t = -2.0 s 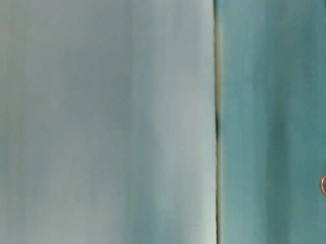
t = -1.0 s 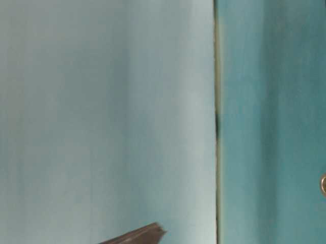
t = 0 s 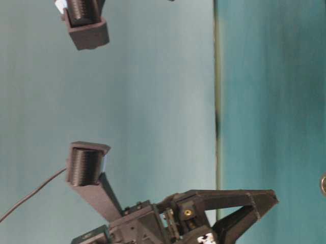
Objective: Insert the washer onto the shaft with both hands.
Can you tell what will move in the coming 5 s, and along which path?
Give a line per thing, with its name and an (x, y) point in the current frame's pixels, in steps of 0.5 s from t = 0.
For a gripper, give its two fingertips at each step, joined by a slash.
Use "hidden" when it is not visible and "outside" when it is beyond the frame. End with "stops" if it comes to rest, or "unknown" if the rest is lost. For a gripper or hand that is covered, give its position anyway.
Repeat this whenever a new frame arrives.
left gripper: (277, 198)/(274, 195) (289, 201)/(281, 196) (306, 205)/(277, 193) (320, 198)/(297, 186) (325, 187)/(309, 178) (325, 199)/(318, 189) (325, 192)/(319, 183) (325, 189)/(322, 182) (325, 189)/(322, 182) (325, 186)/(324, 181) (325, 184)/(325, 180)
right gripper: outside outside outside outside (325, 0)/(299, 0) (325, 0)/(306, 0) (325, 0)/(311, 0) outside outside outside outside

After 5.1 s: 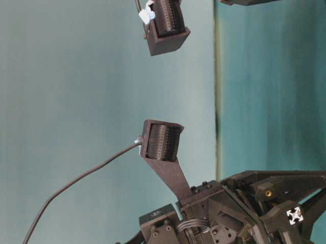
silver metal washer: hidden hidden hidden hidden hidden (279, 169) (231, 161) (213, 144) (203, 130) (211, 107) (220, 96)
threaded steel shaft: hidden hidden hidden hidden hidden (293, 5) (265, 12) (253, 20) (242, 32) (247, 37) (256, 41)
left gripper: (325, 183)/(325, 179) (325, 184)/(325, 180) (325, 184)/(325, 180) (323, 182)/(322, 178) (308, 175)/(301, 171) (285, 168)/(274, 163) (236, 157)/(225, 153) (212, 137)/(205, 135) (201, 122)/(197, 121) (210, 98)/(205, 96) (219, 86)/(214, 84)
right gripper: outside outside outside outside outside (306, 0)/(296, 1) (280, 1)/(269, 5) (272, 7)/(260, 12) (261, 22)/(249, 25) (264, 27)/(253, 30) (274, 32)/(262, 35)

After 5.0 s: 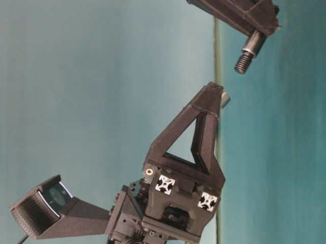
silver metal washer: (219, 96) (233, 94) (241, 90) (243, 86) (248, 79) (257, 71) (263, 69) (271, 69) (266, 73) (264, 71) (262, 68)
threaded steel shaft: (256, 41) (258, 46) (258, 49) (257, 53) (257, 56) (261, 56) (264, 61) (271, 65) (266, 70) (264, 68) (262, 66)
left gripper: (219, 86)/(213, 84) (233, 83)/(226, 83) (241, 79)/(232, 81) (242, 75)/(234, 76) (248, 68)/(240, 68) (256, 59)/(246, 62) (250, 54)/(241, 56) (221, 47)/(217, 46) (220, 50)/(216, 49) (229, 102)/(224, 100) (238, 156)/(233, 153)
right gripper: (274, 32)/(262, 35) (276, 37)/(264, 40) (276, 40)/(264, 43) (275, 45)/(263, 47) (276, 49)/(263, 50) (277, 49)/(265, 50) (277, 53)/(264, 55) (286, 56)/(271, 58) (281, 61)/(267, 62) (279, 59)/(265, 60) (276, 57)/(263, 58)

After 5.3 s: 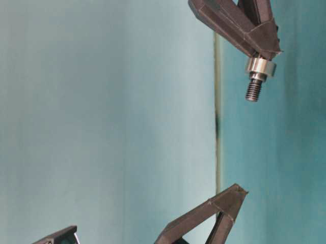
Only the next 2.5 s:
left gripper: (243, 190)/(238, 187) (244, 192)/(239, 188) (244, 194)/(238, 188) (245, 196)/(236, 189) (247, 197)/(235, 188) (249, 198)/(234, 187)

